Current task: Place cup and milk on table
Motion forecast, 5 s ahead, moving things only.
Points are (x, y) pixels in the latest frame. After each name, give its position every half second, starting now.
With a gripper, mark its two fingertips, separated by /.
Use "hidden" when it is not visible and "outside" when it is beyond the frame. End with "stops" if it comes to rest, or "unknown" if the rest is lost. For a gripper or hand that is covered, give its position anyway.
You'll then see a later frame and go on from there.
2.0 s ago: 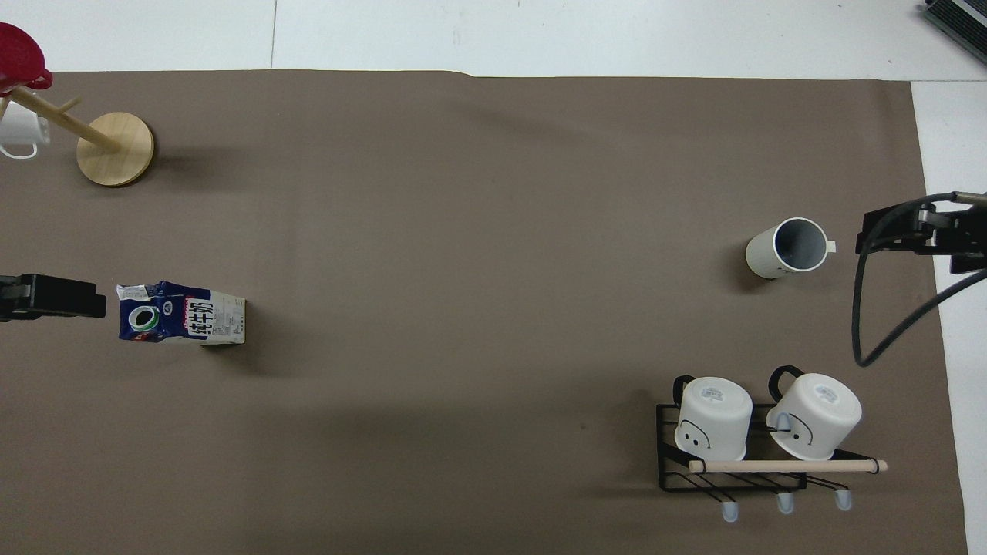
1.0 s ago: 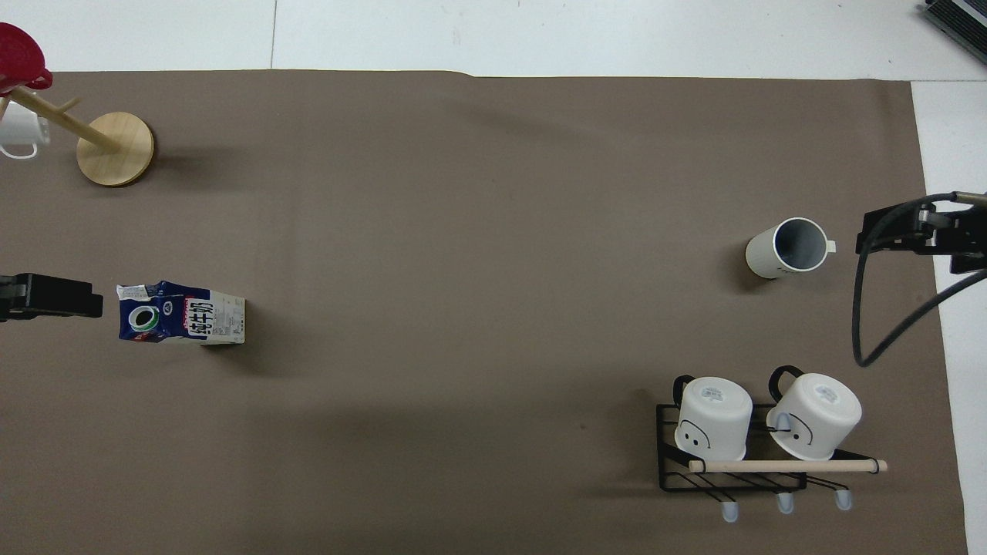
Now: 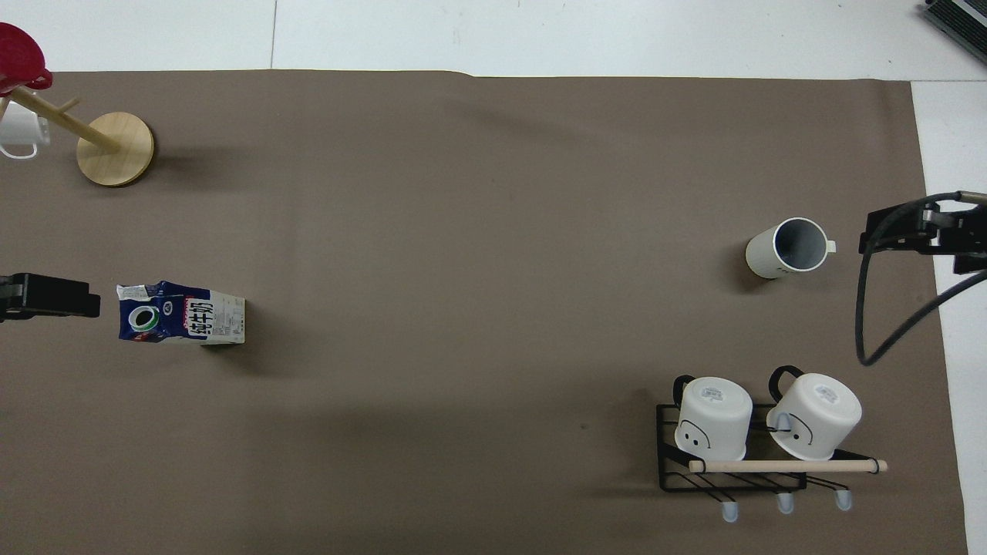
white cup with grey interior: (788, 248) (788, 248) (788, 248) (788, 248) (788, 248) (788, 248) (788, 248) (788, 248) (788, 247) (788, 242) (794, 226)
robot's right gripper: (951, 261)/(863, 243) (951, 261)/(863, 243) (953, 261)/(865, 243) (956, 254)/(869, 235) (935, 224)/(853, 209) (869, 195)/(799, 184) (821, 201)/(760, 192) (803, 224)/(747, 216) (784, 238)/(742, 231) (766, 232)/(764, 232) (788, 214)/(785, 213)

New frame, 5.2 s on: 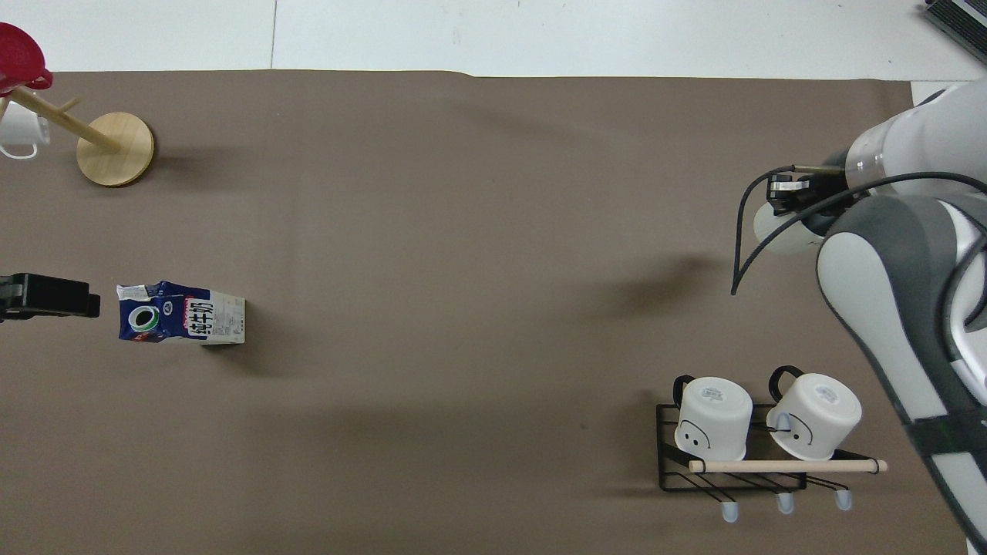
white cup with grey interior: (796, 220) (673, 246) hidden hidden hidden hidden (507, 277) stops
blue and white milk carton: (182, 315) (182, 315) (182, 315) (182, 315) (182, 315) (182, 315) (182, 314) (194, 310) (291, 291) (387, 296) (409, 291)
robot's left gripper: (87, 305)/outside (87, 305)/outside (87, 305)/outside (86, 305)/outside (89, 309)/outside (147, 303)/(71, 309) (180, 307)/(117, 311) (169, 305)/(139, 307) (279, 281)/(250, 285) (387, 288)/(360, 293) (413, 285)/(386, 289)
robot's right gripper: (779, 208)/(776, 207) (654, 231)/(651, 230) (559, 254)/(556, 253) (499, 274)/(496, 273) (491, 263)/(487, 262) (495, 268)/(478, 260) (552, 234)/(497, 202) (737, 190)/(672, 156) (907, 232)/(826, 208) (927, 275)/(837, 250) (925, 262)/(837, 237)

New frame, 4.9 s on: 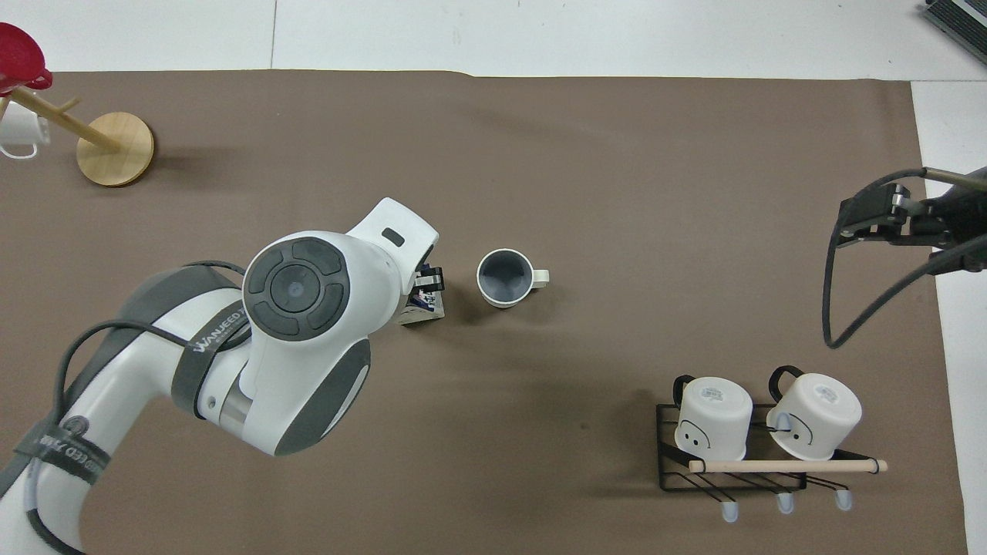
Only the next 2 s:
robot's left gripper: (409, 283)/(382, 287) (416, 284)/(387, 288) (432, 282)/(367, 292) (342, 289)/(265, 294) (169, 305)/(81, 305)

